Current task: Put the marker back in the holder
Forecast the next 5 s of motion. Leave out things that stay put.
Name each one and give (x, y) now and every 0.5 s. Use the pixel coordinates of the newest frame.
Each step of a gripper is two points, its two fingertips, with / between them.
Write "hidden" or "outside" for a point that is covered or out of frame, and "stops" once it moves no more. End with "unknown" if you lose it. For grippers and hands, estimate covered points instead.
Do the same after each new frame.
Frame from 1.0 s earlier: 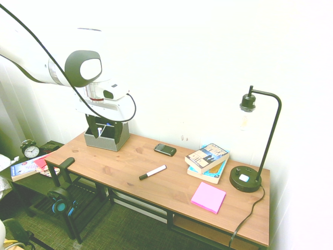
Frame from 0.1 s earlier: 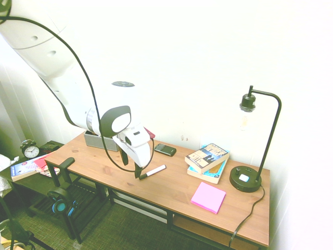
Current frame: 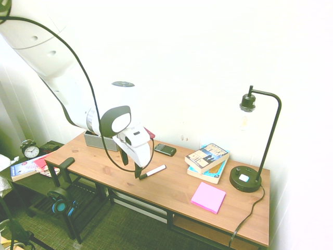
white marker with black cap: (152, 172) (152, 172) (152, 172) (152, 172) (149, 168) (120, 132) (103, 111) (107, 117) (111, 121) (114, 123) (114, 127)
gripper: (138, 177)/(128, 165) (148, 180)/(138, 168) (151, 180)/(144, 171) (148, 179)/(144, 174) (142, 173)/(141, 172) (110, 123)/(109, 121) (97, 113)/(96, 111) (100, 122)/(100, 121) (107, 122)/(107, 120) (108, 122)/(108, 120) (109, 123)/(107, 115)

